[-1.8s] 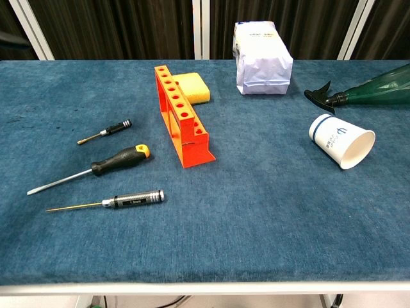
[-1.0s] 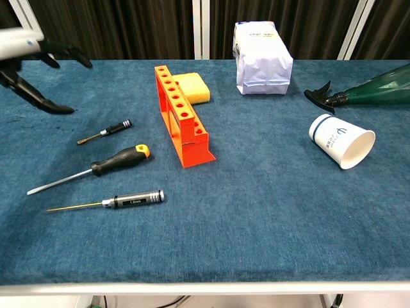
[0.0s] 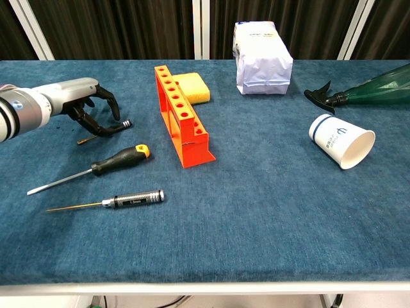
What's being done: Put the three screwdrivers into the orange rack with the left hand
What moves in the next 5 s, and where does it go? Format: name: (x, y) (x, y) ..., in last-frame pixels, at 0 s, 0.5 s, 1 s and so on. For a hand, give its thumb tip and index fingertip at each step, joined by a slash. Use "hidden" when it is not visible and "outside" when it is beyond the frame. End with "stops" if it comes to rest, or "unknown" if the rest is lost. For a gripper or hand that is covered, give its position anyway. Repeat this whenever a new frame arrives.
small black screwdriver: (108, 132) (108, 132) (108, 133) (108, 133) (106, 128) (114, 87) (132, 51) (159, 36) (166, 37) (164, 41) (162, 40)
left robot hand: (115, 130)/(118, 118) (116, 133)/(119, 123) (121, 130)/(124, 123) (122, 131)/(125, 123) (119, 128)/(122, 121) (116, 79)/(121, 69) (129, 38)/(135, 27) (156, 22)/(161, 11) (163, 23)/(165, 13) (161, 27)/(163, 17) (160, 25)/(161, 16)

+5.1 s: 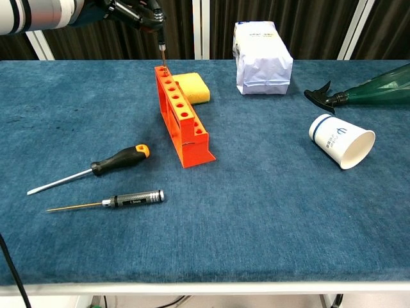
small black screwdriver: (161, 40) (160, 49) (164, 72) stops
silver-handled screwdriver: (119, 201) (119, 201) (119, 201) (119, 201) (119, 201) (119, 201) (119, 201) (119, 201) (119, 201) (119, 195) (117, 178)
left robot hand: (160, 25)/(160, 15) (157, 33)/(158, 24) (161, 42)/(169, 15) (142, 34)/(154, 10) (64, 101)/(76, 84) (90, 180)/(100, 161) (120, 196)/(128, 178) (130, 203)/(136, 184) (136, 205)/(139, 190) (135, 203)/(141, 190) (127, 185)/(134, 171)

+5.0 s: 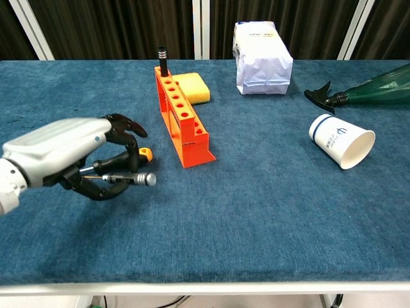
silver-handled screwdriver: (117, 178) (106, 131) (86, 55) (133, 16) (173, 14) (178, 21) (174, 30) (170, 45) (169, 62) (173, 77) (181, 83)
left robot hand: (127, 185)/(134, 171) (104, 130)/(111, 114) (78, 40)/(90, 25) (125, 4)/(136, 2) (167, 0)/(175, 0) (174, 2)/(180, 0) (172, 10)/(173, 1) (166, 26)/(166, 15) (163, 48)/(162, 37) (163, 65)/(161, 55) (160, 63)/(158, 55)

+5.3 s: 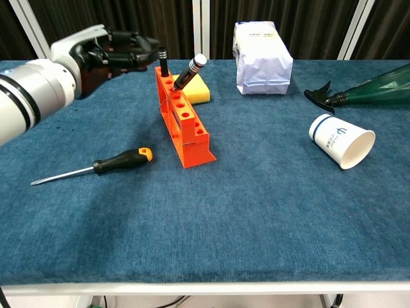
left robot hand: (156, 55)/(154, 47) (153, 64)/(158, 35) (173, 70)/(179, 46) (192, 72)/(197, 54) (192, 69)/(197, 53) (196, 66)/(202, 49) (198, 71)/(202, 56) (199, 74)/(200, 58) (197, 75)/(198, 58) (196, 74)/(196, 57) (196, 69)/(194, 52)

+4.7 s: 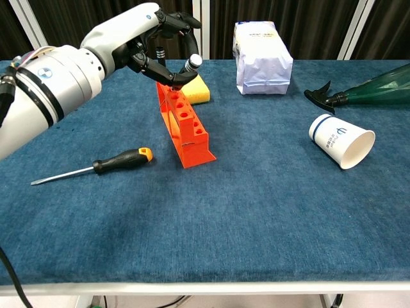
silver-handled screwdriver: (180, 82) (182, 77) (178, 77) (174, 77) stops
left robot hand: (196, 74)/(195, 56) (196, 65)/(193, 47) (191, 62)/(188, 44) (187, 59)/(184, 41) (183, 58)/(180, 40) (182, 60)/(177, 42) (179, 59)/(183, 42) (156, 47)/(165, 24) (119, 99)/(130, 74) (120, 154)/(130, 131) (136, 163)/(139, 145)

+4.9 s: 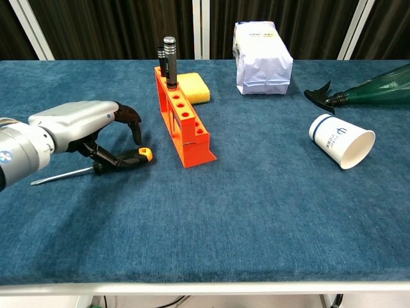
black and yellow screwdriver: (104, 166) (104, 166) (104, 146) (98, 116) (95, 86) (117, 65) (156, 33) (170, 23) (181, 16) (182, 22) (177, 28)
left robot hand: (136, 162)/(139, 144) (136, 165)/(138, 148) (128, 148)/(132, 131) (110, 114)/(114, 93) (98, 73)/(98, 48) (113, 42)/(112, 15) (152, 0)/(156, 0) outside outside outside (172, 0)/(177, 0)

